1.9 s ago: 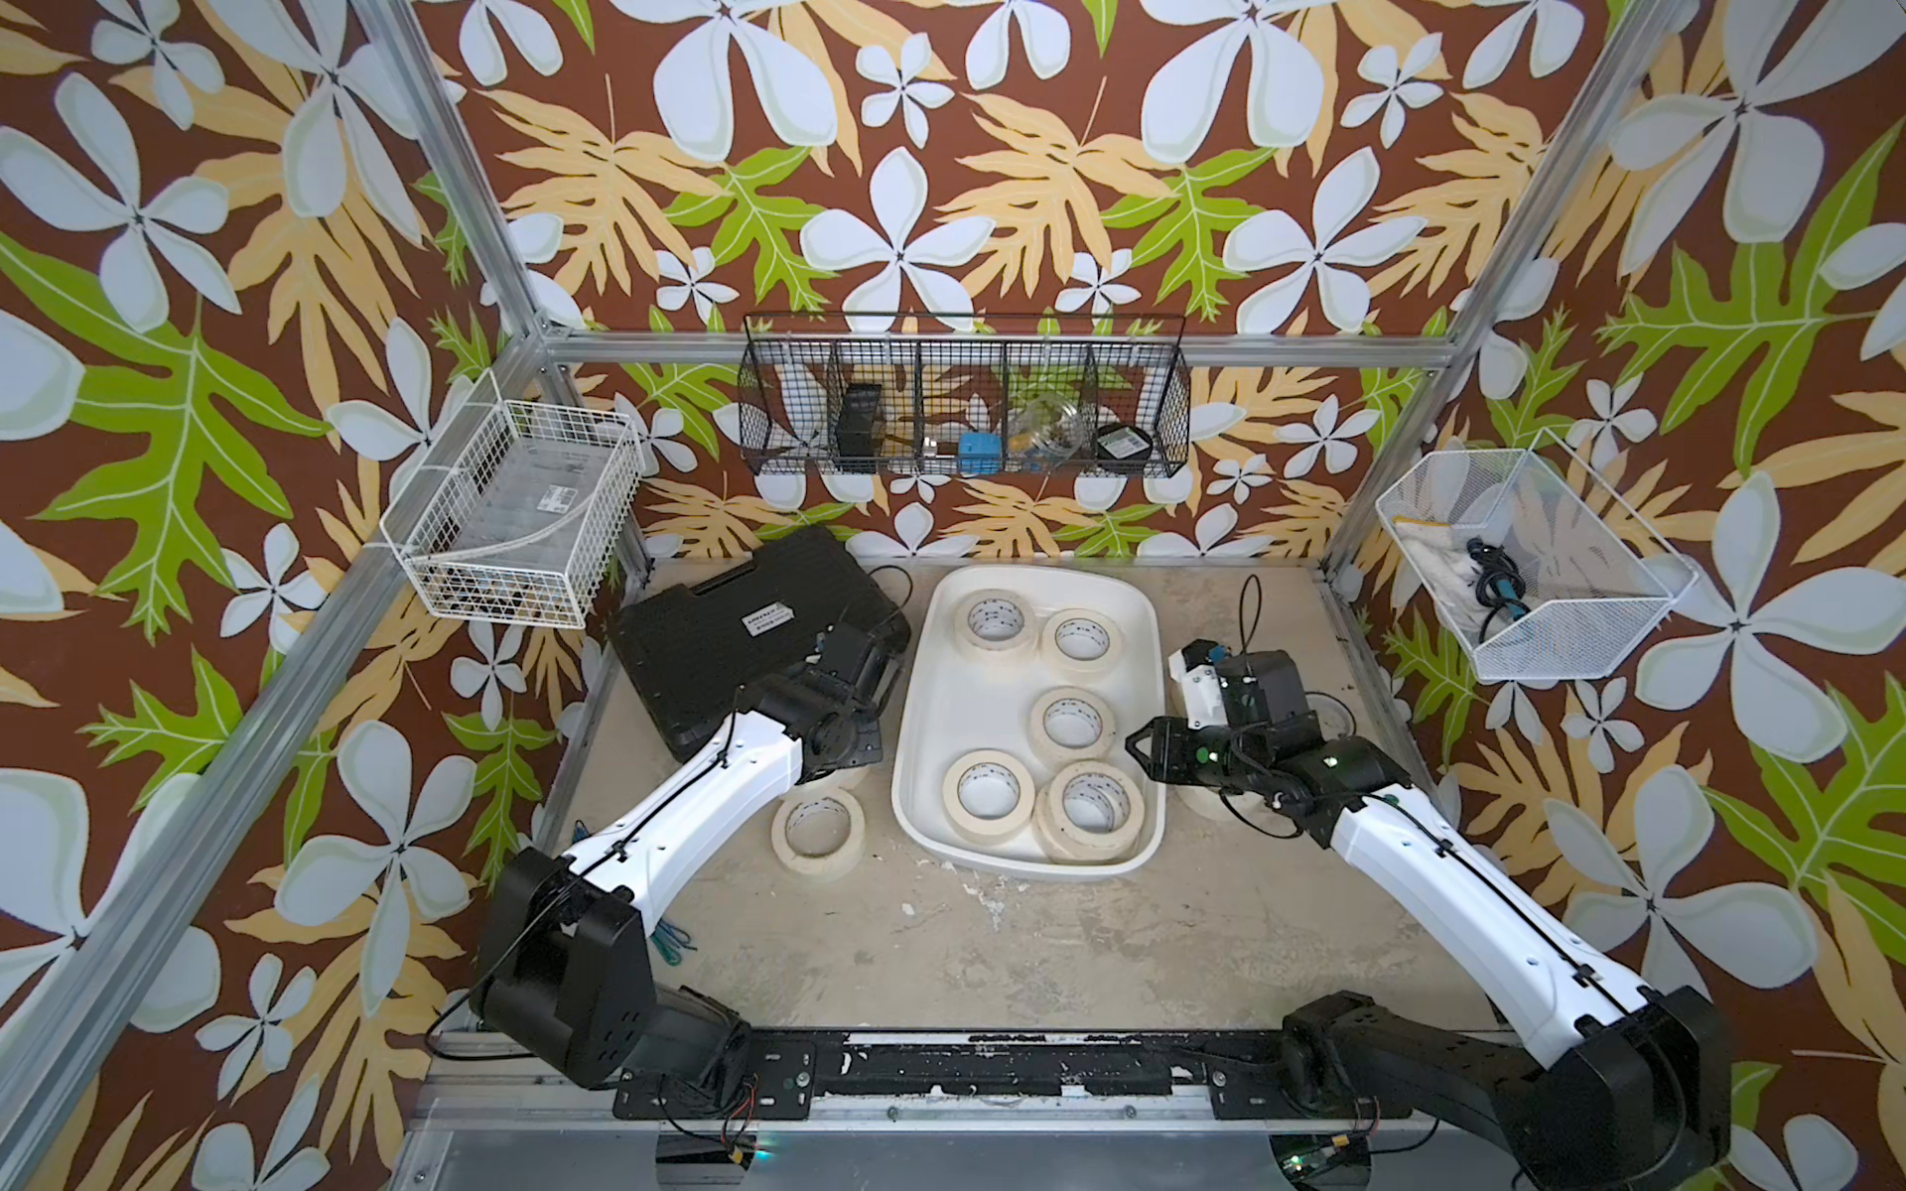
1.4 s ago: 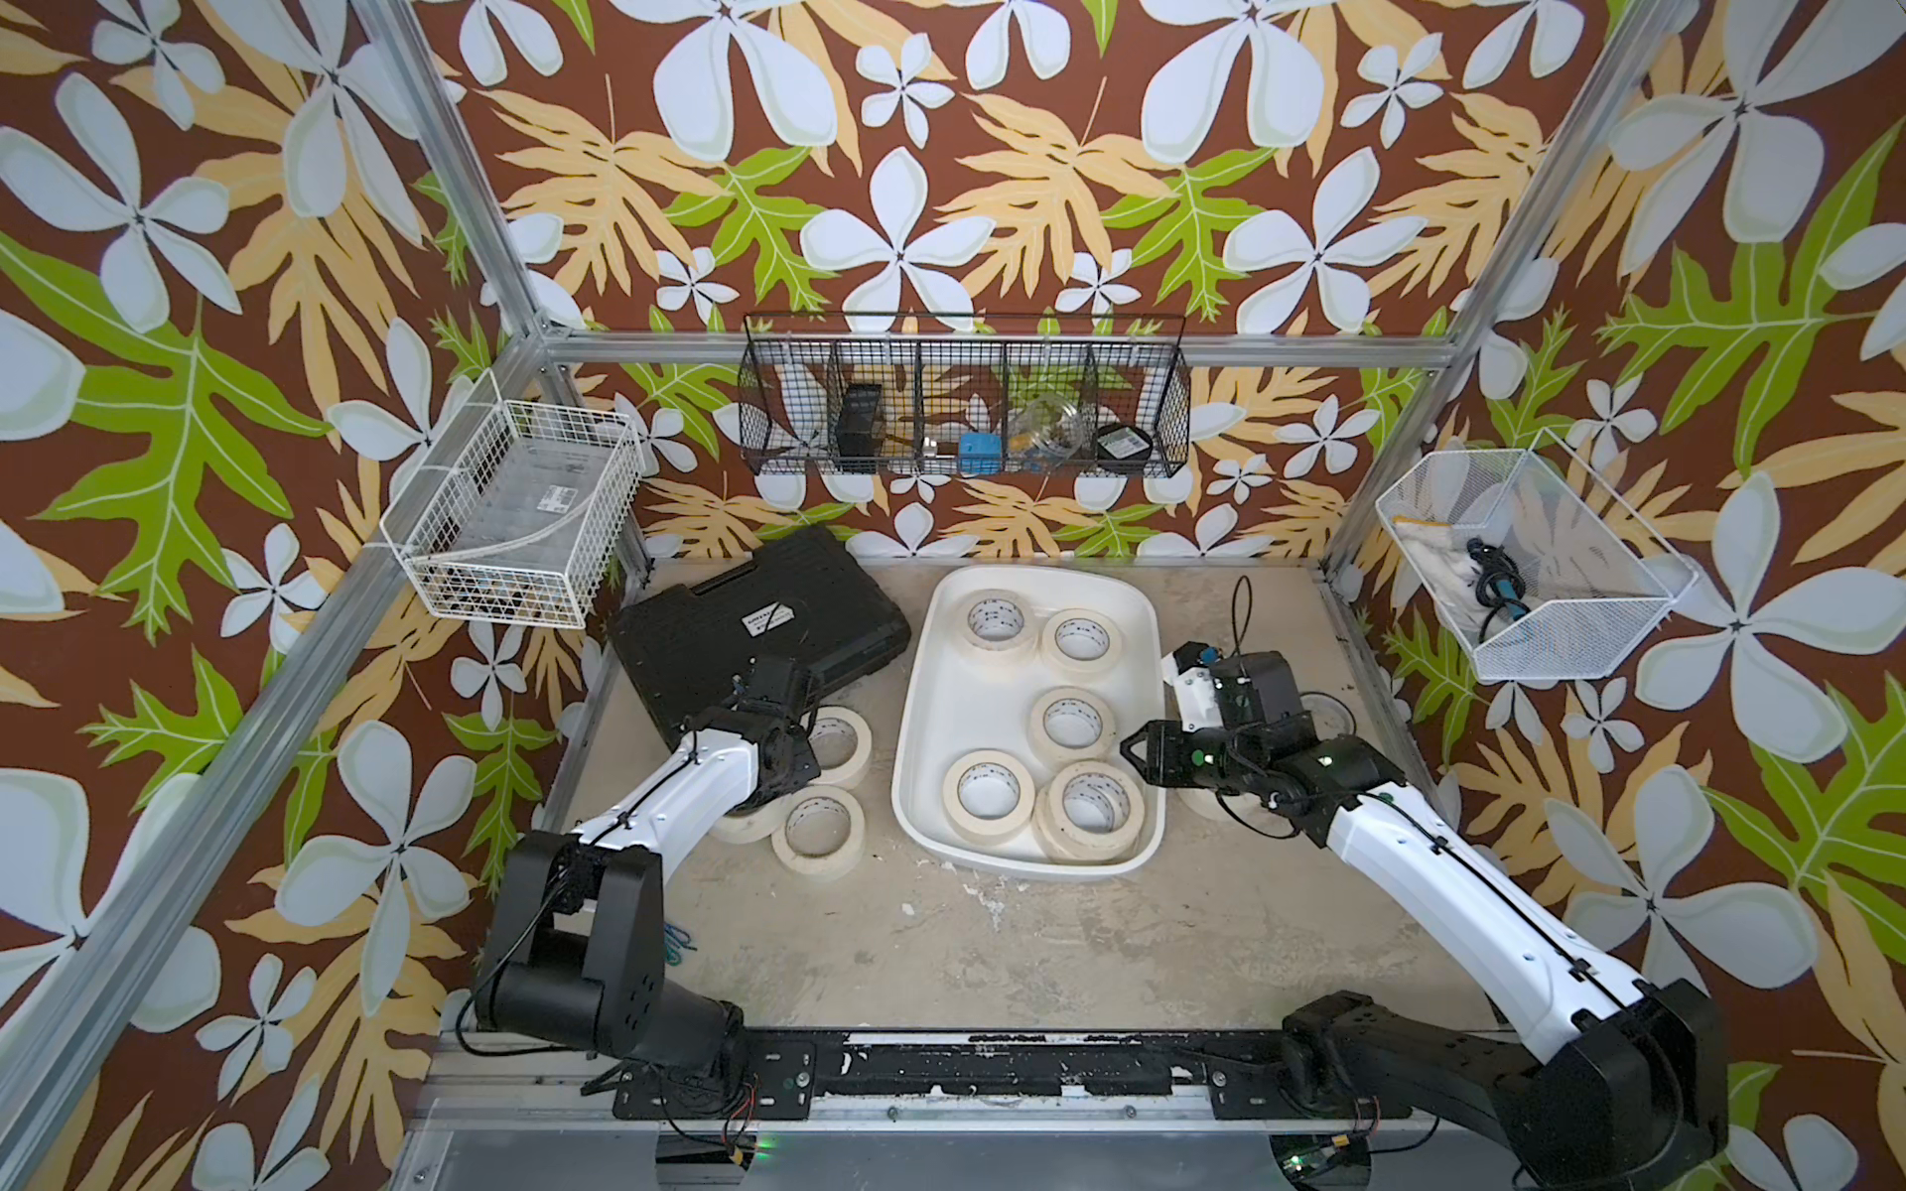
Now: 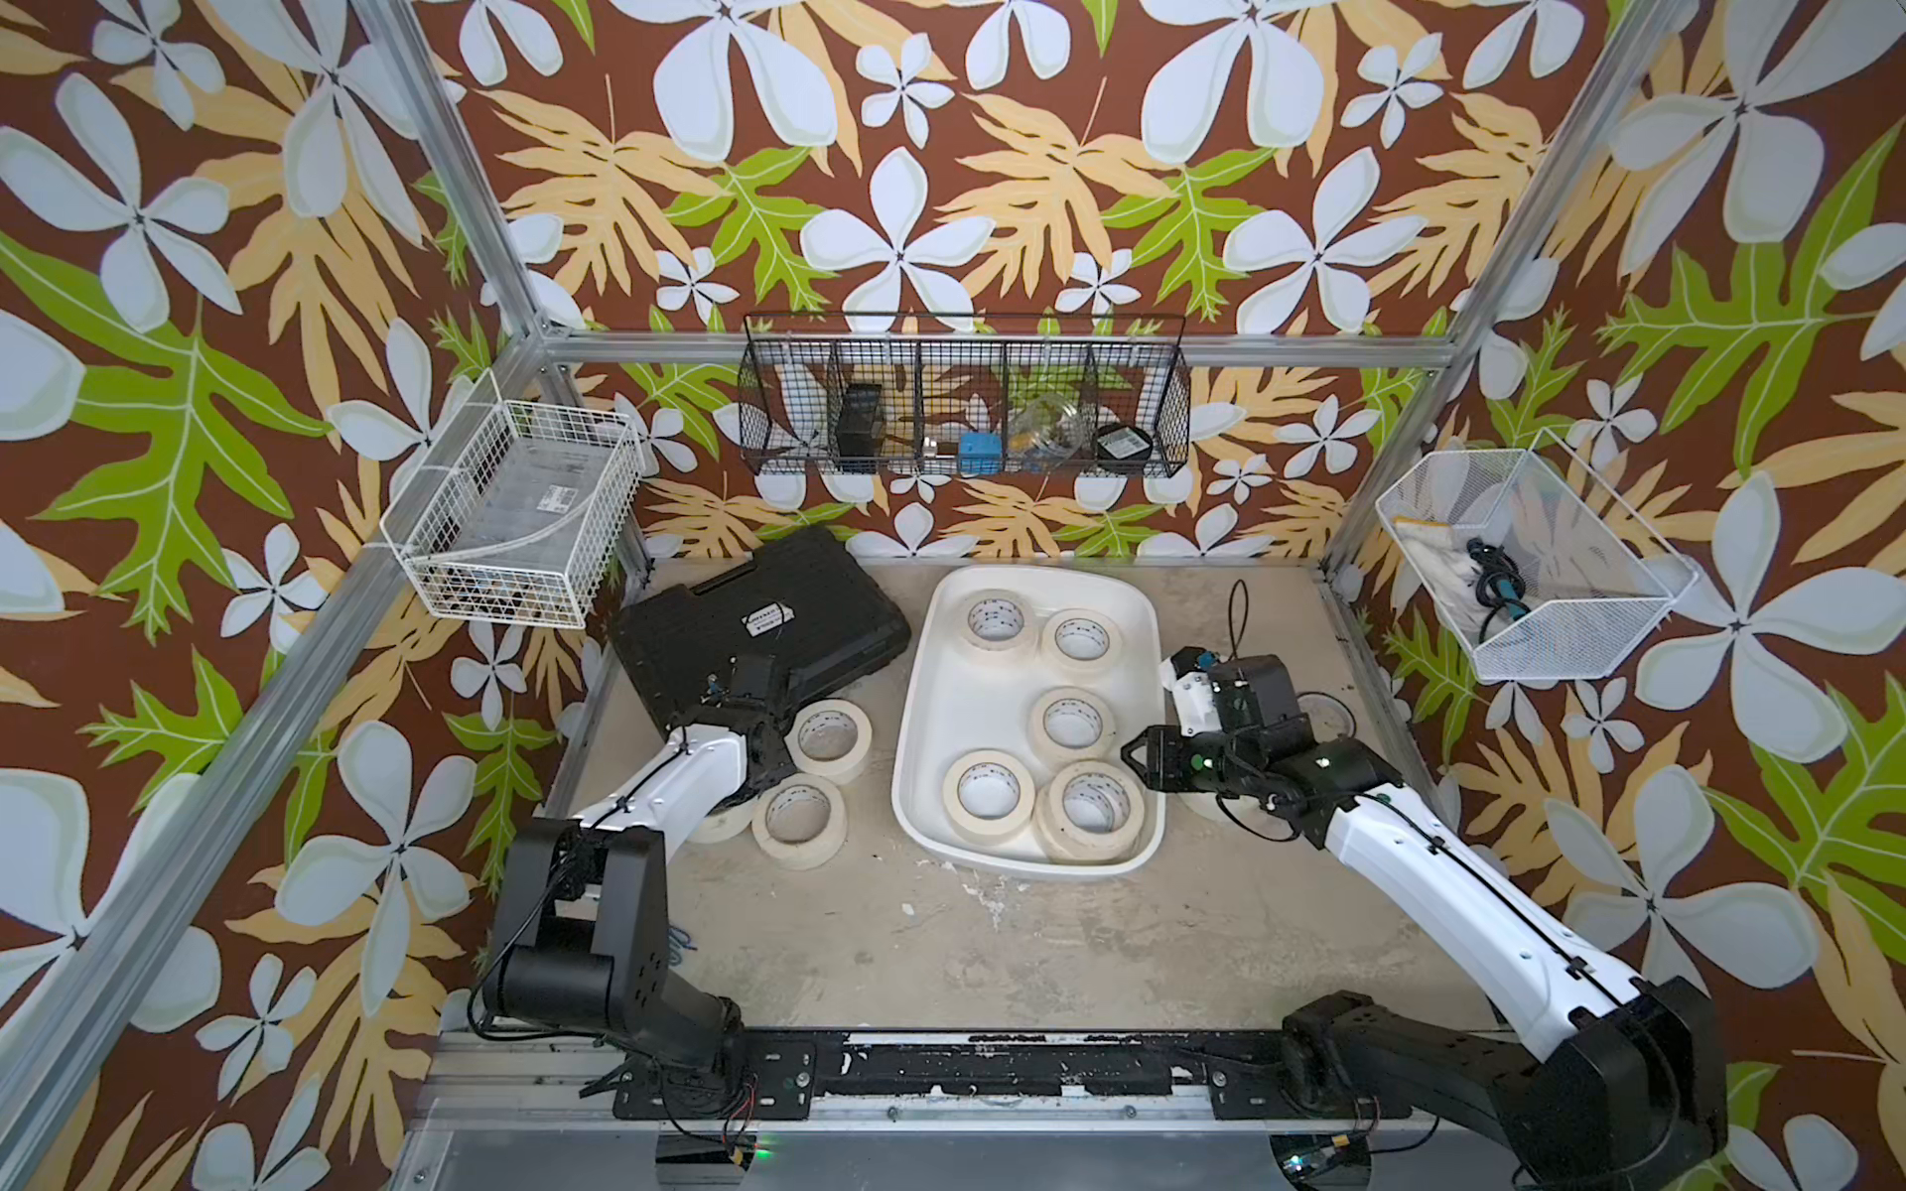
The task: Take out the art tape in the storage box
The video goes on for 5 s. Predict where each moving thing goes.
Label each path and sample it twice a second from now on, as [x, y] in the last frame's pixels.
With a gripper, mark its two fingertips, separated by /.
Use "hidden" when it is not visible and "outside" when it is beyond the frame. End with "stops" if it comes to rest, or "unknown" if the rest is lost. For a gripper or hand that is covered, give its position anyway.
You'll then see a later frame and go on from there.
beige masking tape roll: [798, 819] [814, 826] [831, 832] stops
left gripper: [733, 801]/[748, 792] [742, 796]/[757, 787] [752, 790]/[766, 781] [749, 780]/[766, 771] [748, 772]/[780, 756] [759, 759]/[788, 739] [776, 761]/[794, 731] [785, 767]/[800, 732] stops
right gripper: [1123, 747]/[1138, 774] [1124, 749]/[1139, 777] [1125, 750]/[1140, 780] [1126, 753]/[1141, 780] [1121, 749]/[1136, 775] [1091, 728]/[1106, 755] [1048, 715]/[1063, 741] [1032, 714]/[1049, 741] [1030, 728]/[1048, 737] [1038, 707]/[1056, 712] [1093, 699]/[1111, 705]

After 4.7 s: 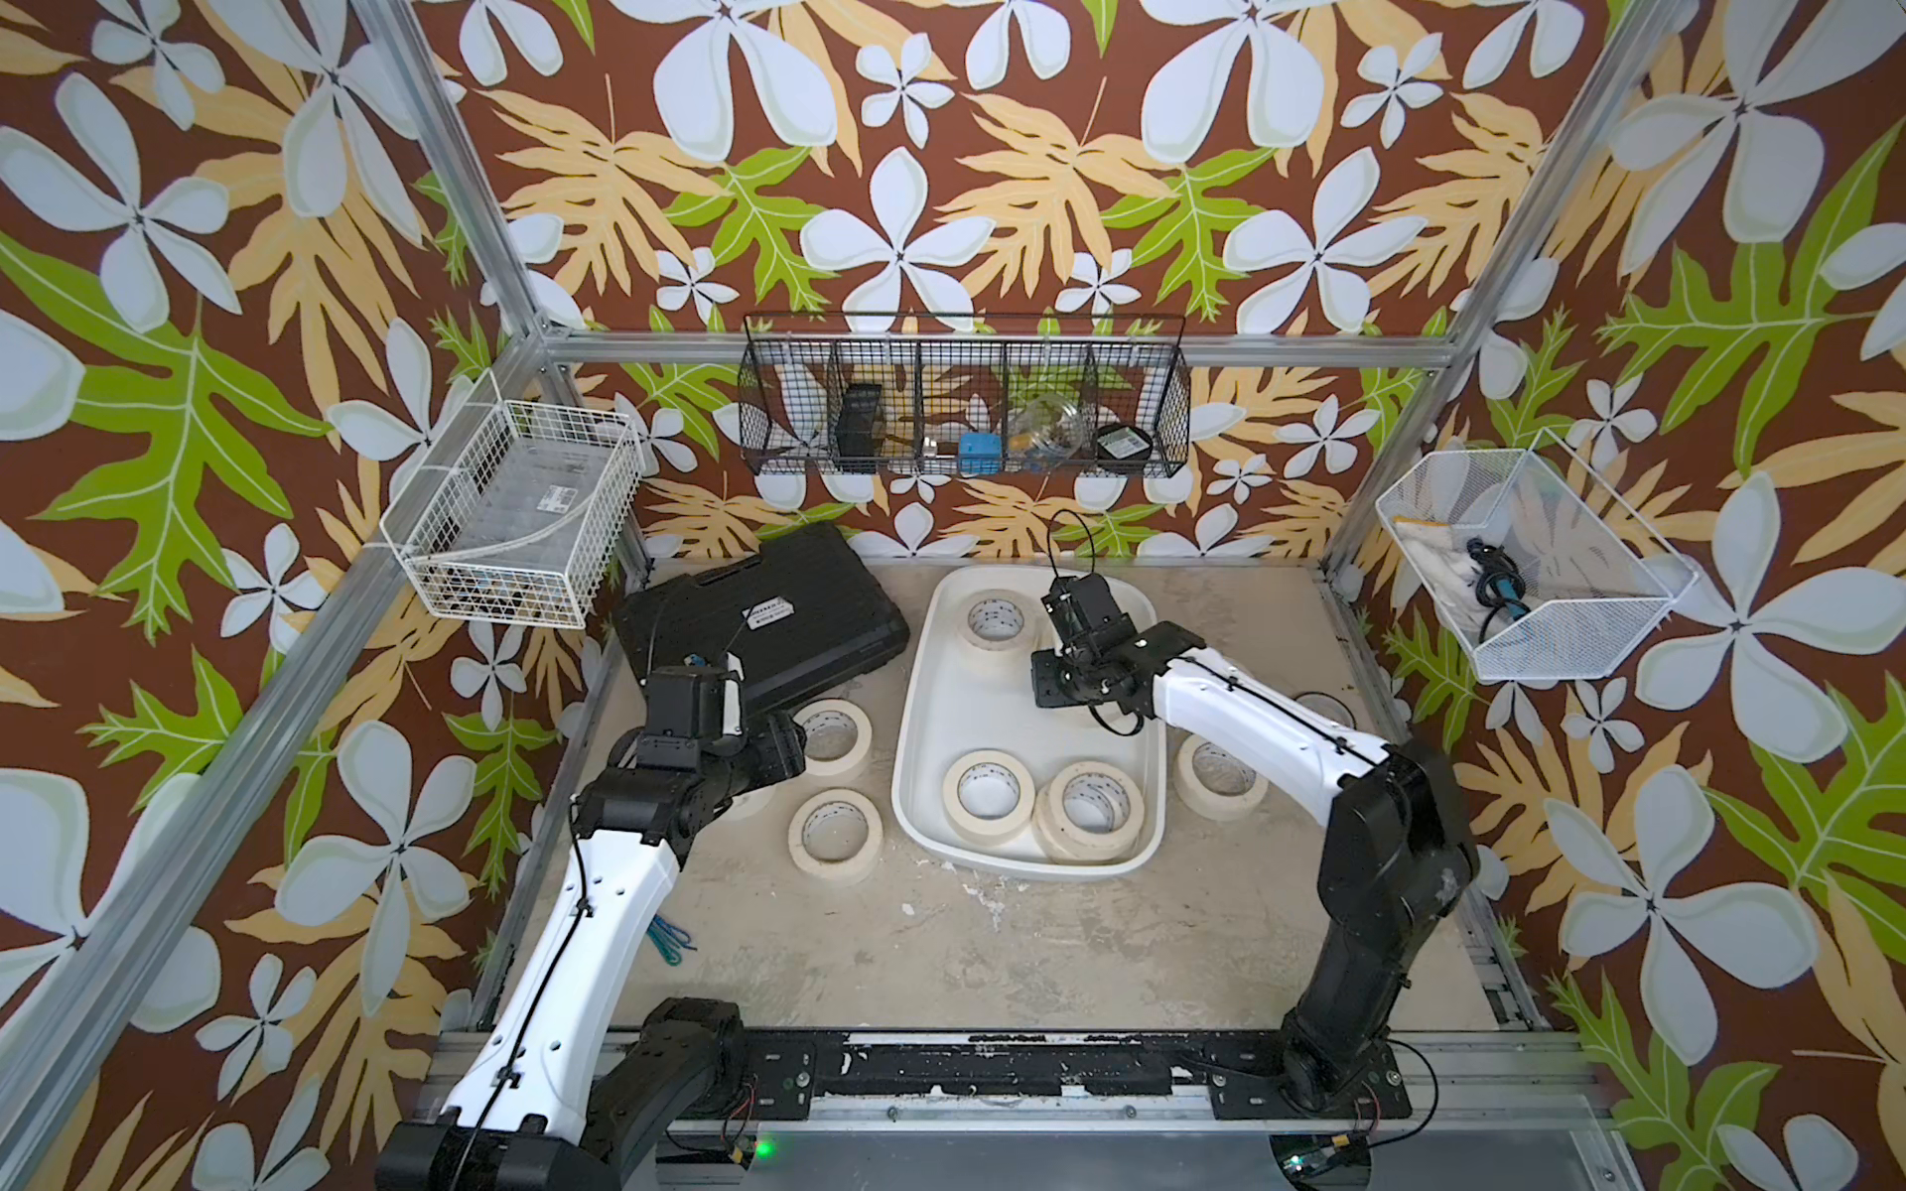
left gripper: [792, 771]/[807, 738] [796, 768]/[807, 735] [801, 765]/[813, 732] [801, 759]/[813, 726] [801, 753]/[813, 721] [804, 753]/[816, 721] [814, 751]/[826, 718] [866, 712]/[880, 679] [962, 670]/[974, 636] [985, 651]/[1011, 629] [974, 646]/[1008, 631]
right gripper: [1042, 691]/[1060, 697] [1139, 710]/[1157, 716] [1244, 764]/[1262, 773] [1271, 782]/[1289, 791] [1269, 772]/[1287, 781] [1274, 790]/[1292, 799] [1267, 784]/[1292, 801] [1263, 749]/[1283, 773] [1220, 728]/[1238, 759] [1190, 738]/[1208, 771] [1183, 746]/[1201, 779]

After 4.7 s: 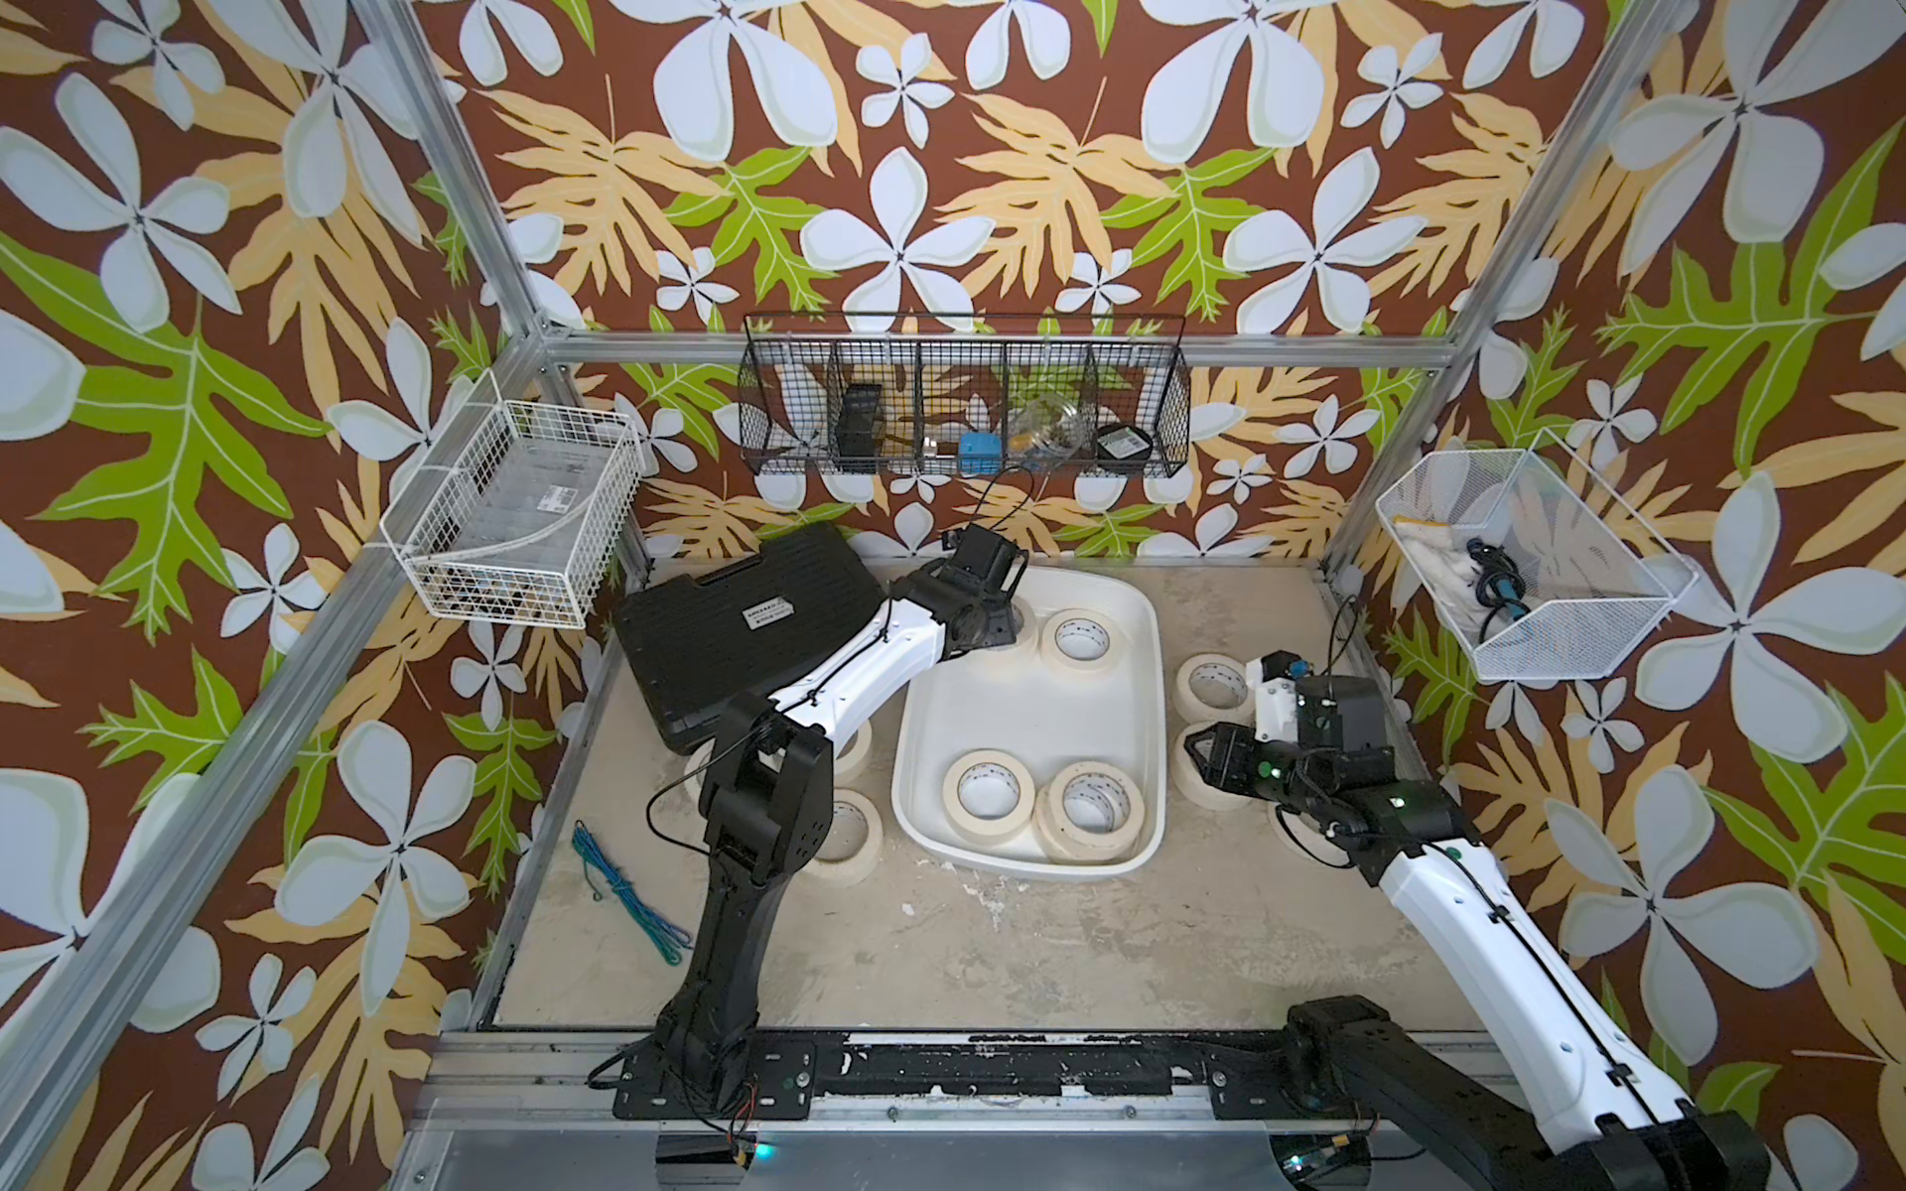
beige masking tape roll: [995, 622] [995, 622] [998, 625] [998, 626] [964, 638] [891, 700] [815, 786] [759, 839] [744, 852] stops
left gripper: [980, 646]/[1016, 631] [971, 646]/[1003, 631] [971, 643]/[989, 631] [969, 644]/[986, 632] [934, 656]/[950, 644] [863, 725]/[878, 712] [792, 820]/[807, 803] [740, 876]/[755, 859] [726, 890]/[741, 872] stops

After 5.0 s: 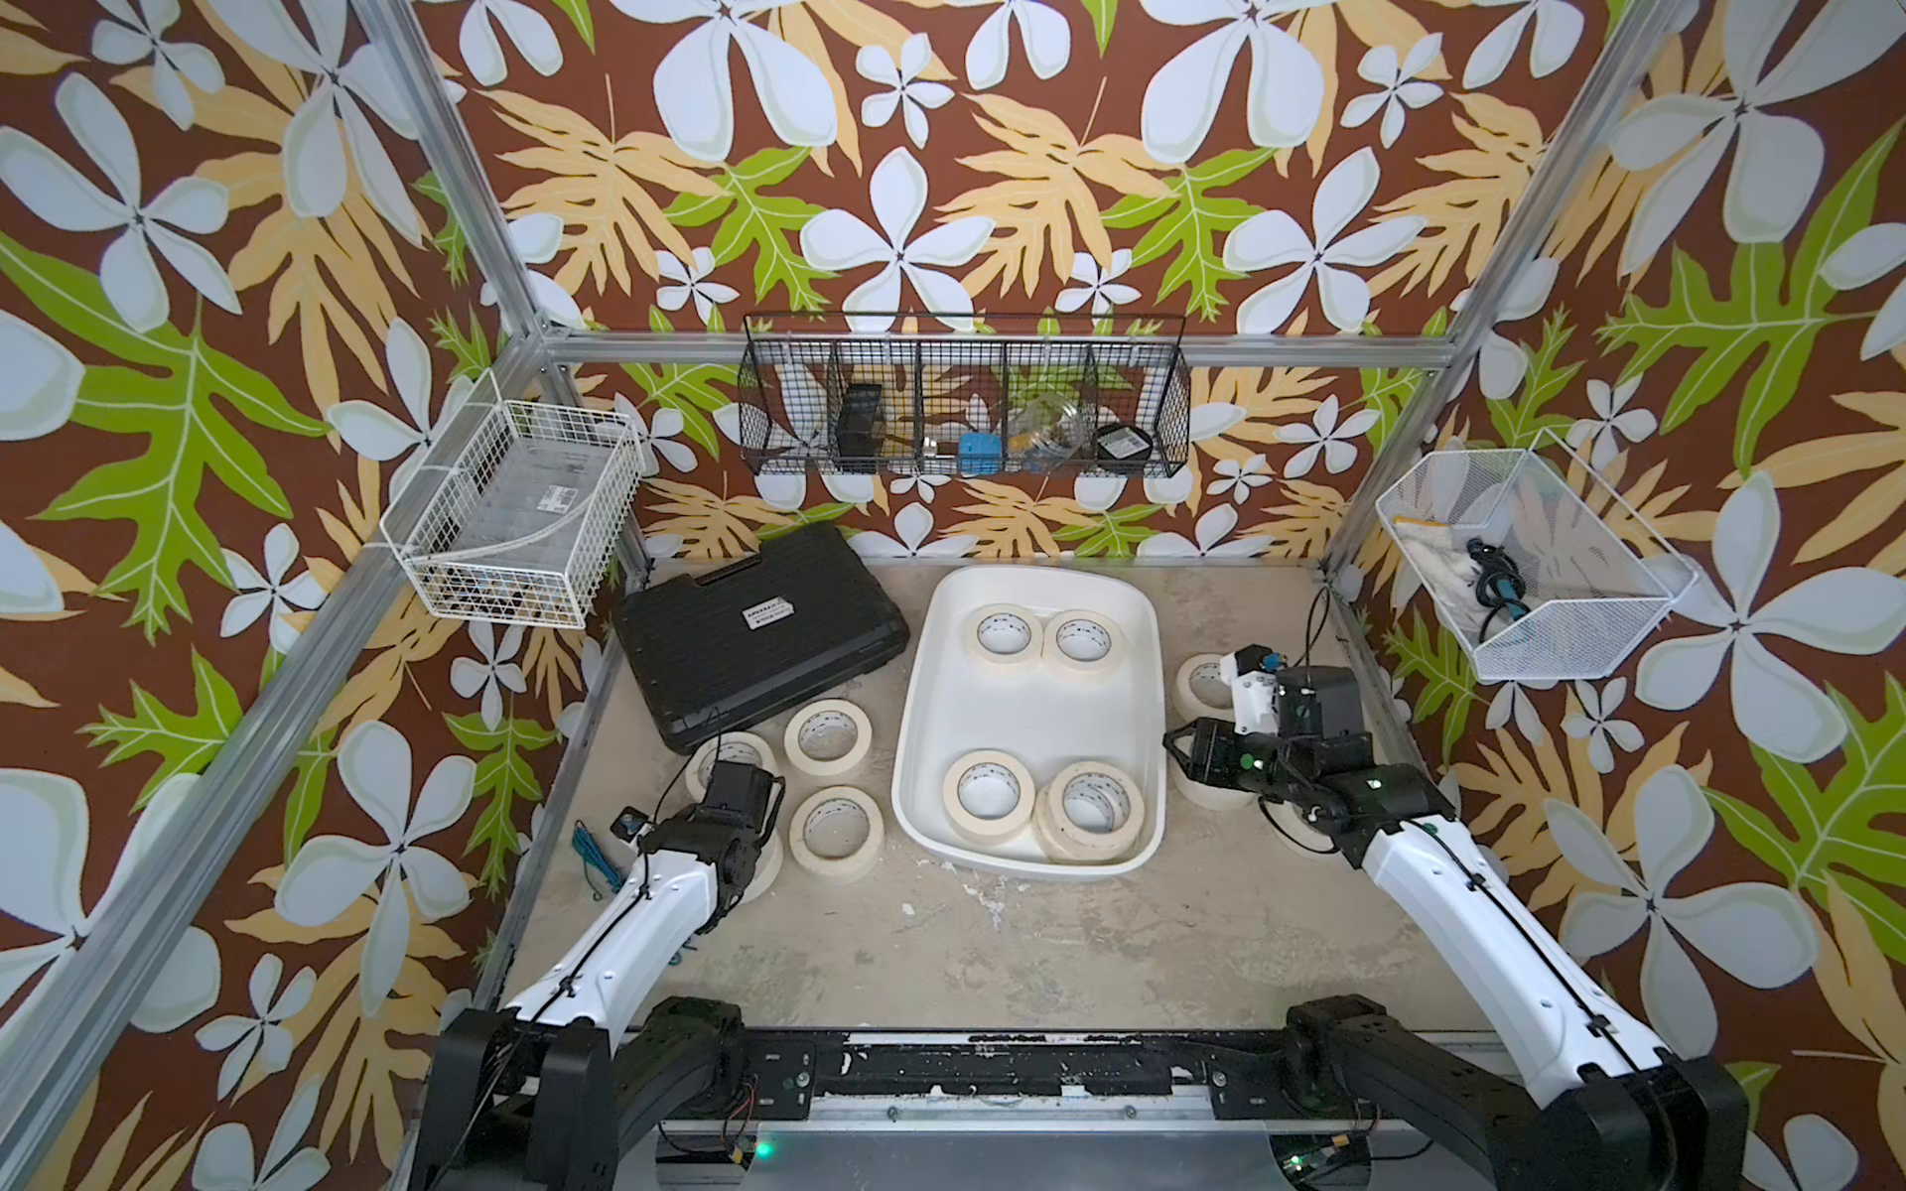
beige masking tape roll: [1081, 643] [1081, 643] [1081, 643] [1081, 643] [1081, 643] [1081, 643] [1081, 643] [1081, 643] [1081, 643] hidden [1200, 607]
left gripper: [718, 893]/[733, 875] [718, 891]/[745, 865] [727, 833]/[757, 804] [758, 800]/[778, 768] [785, 789]/[799, 752] [801, 786]/[813, 747] [807, 788]/[819, 749] stops
right gripper: [1164, 738]/[1182, 768] [1159, 741]/[1177, 771] [1137, 725]/[1155, 754] [1091, 675]/[1104, 703] [1061, 646]/[1075, 675] [1047, 641]/[1064, 669] [1045, 651]/[1062, 663] [1045, 658]/[1060, 658] [1049, 650]/[1064, 651] [1083, 624]/[1098, 627] [1140, 607]/[1155, 610]

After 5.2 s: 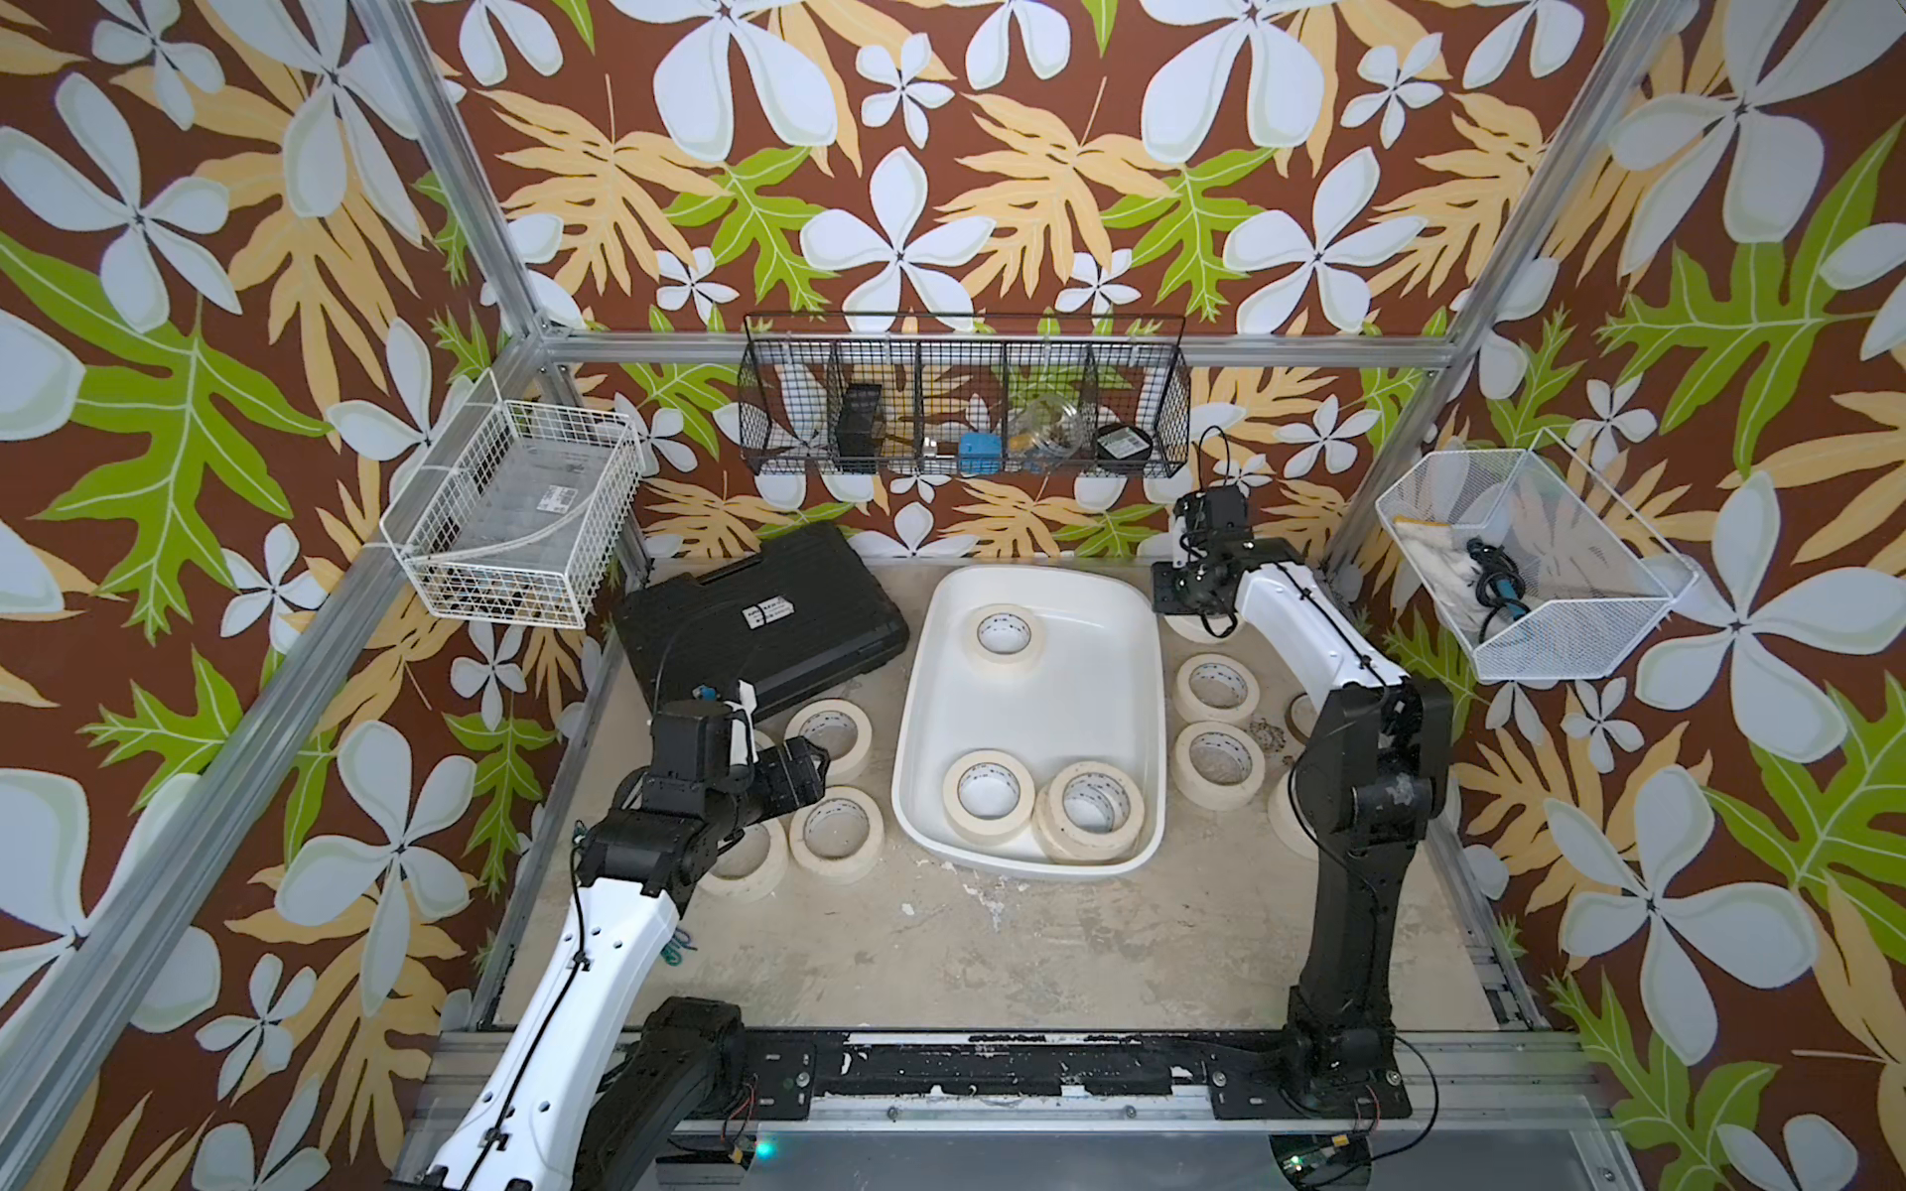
left gripper: [816, 792]/[828, 753] [819, 798]/[831, 759] [819, 798]/[831, 759] [820, 798]/[831, 759] [822, 796]/[834, 757] [829, 771]/[841, 732] [888, 690]/[900, 654] [986, 682]/[1000, 648] [986, 660]/[1020, 643] [976, 658]/[1012, 641] [976, 659]/[1003, 643]
right gripper: [1162, 604]/[1176, 607] [1158, 604]/[1173, 610] [1158, 610]/[1177, 617] [1157, 602]/[1181, 615] [1168, 575]/[1188, 593] [1184, 566]/[1199, 590] [1158, 632]/[1173, 659] [1156, 677]/[1174, 706] [1161, 704]/[1179, 734] stops

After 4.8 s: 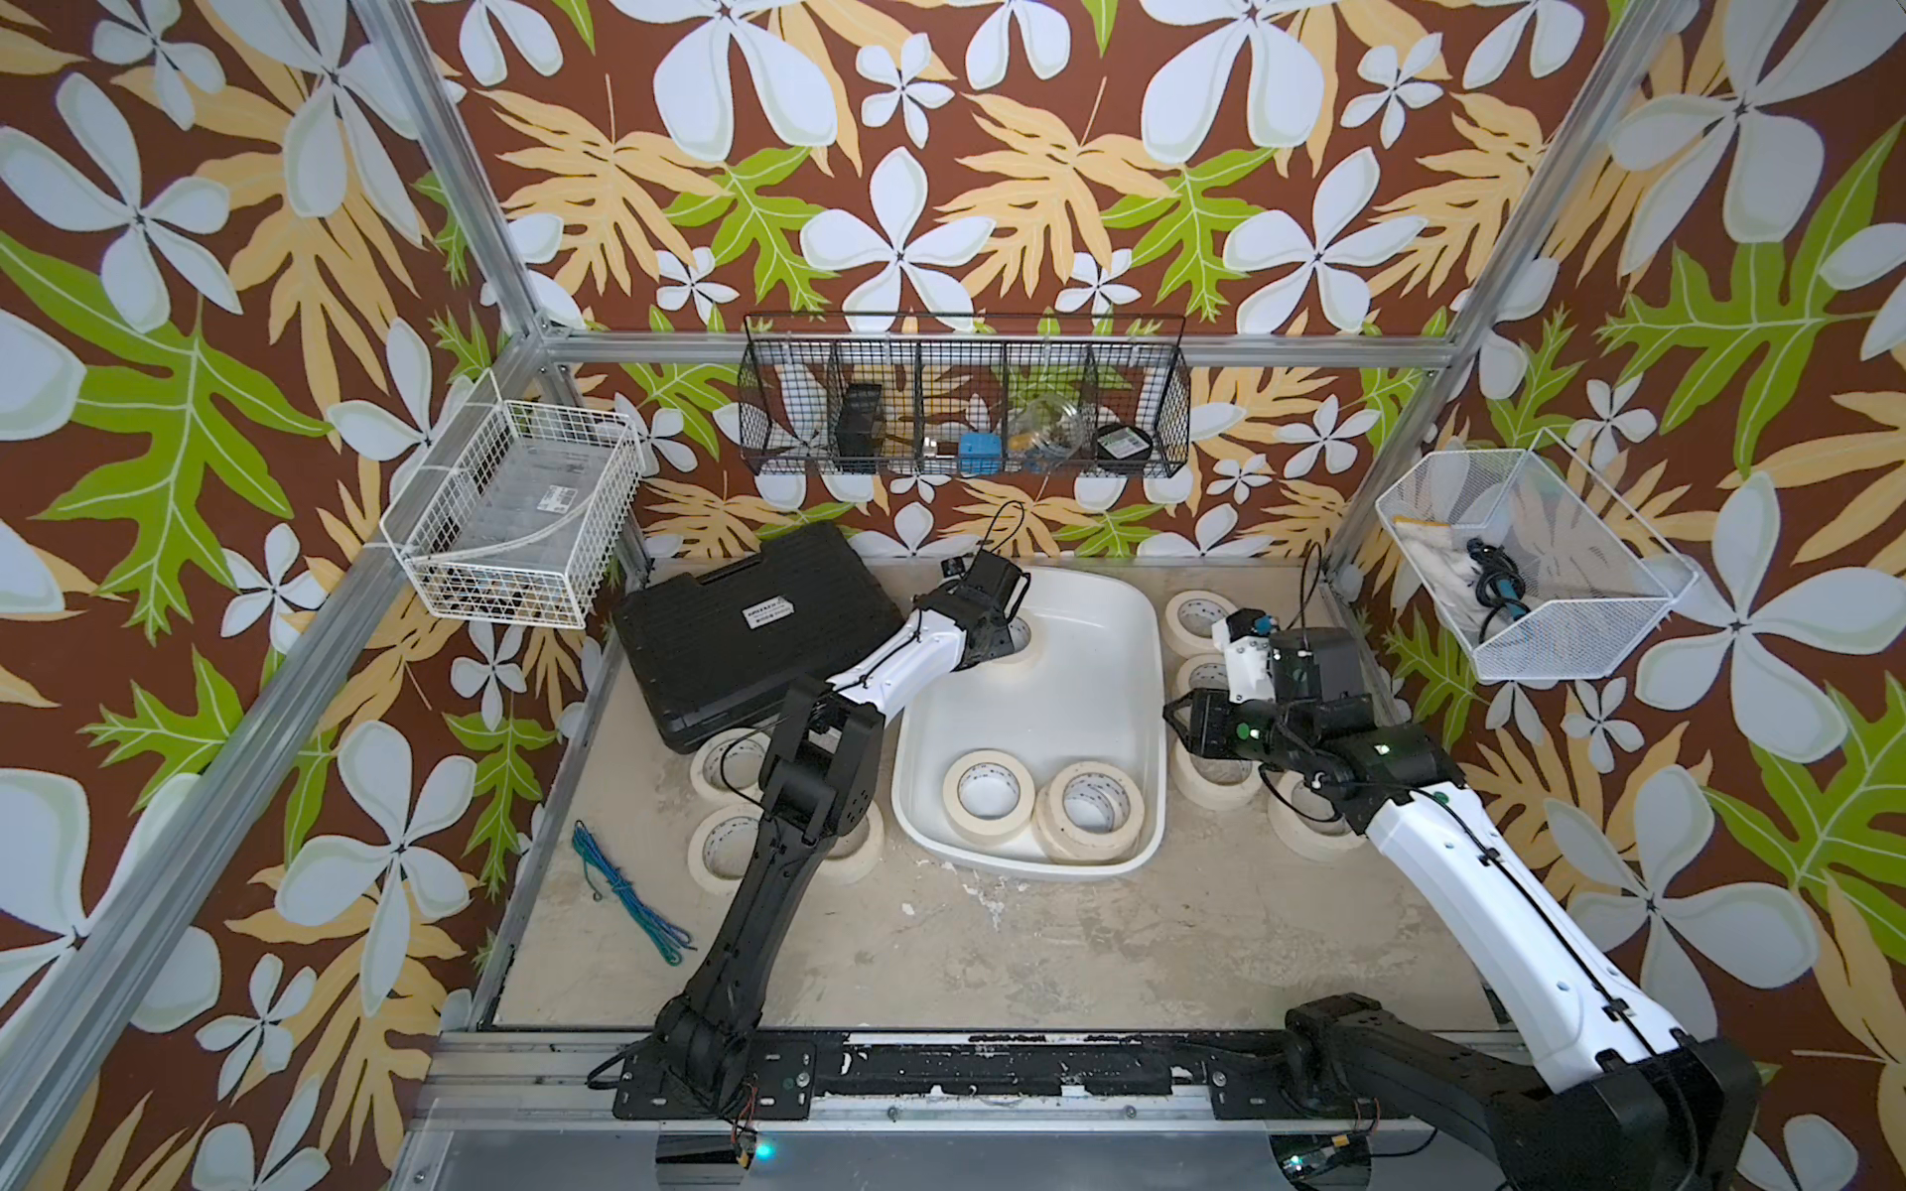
beige masking tape roll: [1004, 637] [1006, 641] [1007, 646] [1010, 619] [928, 736] [866, 835] [838, 893] [847, 911] stops
left gripper: [974, 658]/[1007, 640] [978, 660]/[998, 647] [980, 664]/[995, 652] [980, 640]/[995, 628] [895, 762]/[910, 750] [836, 865]/[851, 850] [808, 922]/[823, 908] [816, 941]/[832, 926] [827, 951]/[845, 936] [824, 953]/[846, 936] [824, 945]/[860, 922]
right gripper: [1164, 712]/[1182, 741] [1164, 709]/[1182, 739] [1164, 712]/[1182, 741] [1162, 715]/[1179, 744] [1156, 715]/[1174, 744] [1148, 717]/[1166, 747] [1137, 720]/[1155, 747] [1130, 721]/[1148, 749] [1124, 721]/[1142, 750] [1108, 737]/[1127, 765] [1085, 769]/[1106, 799]

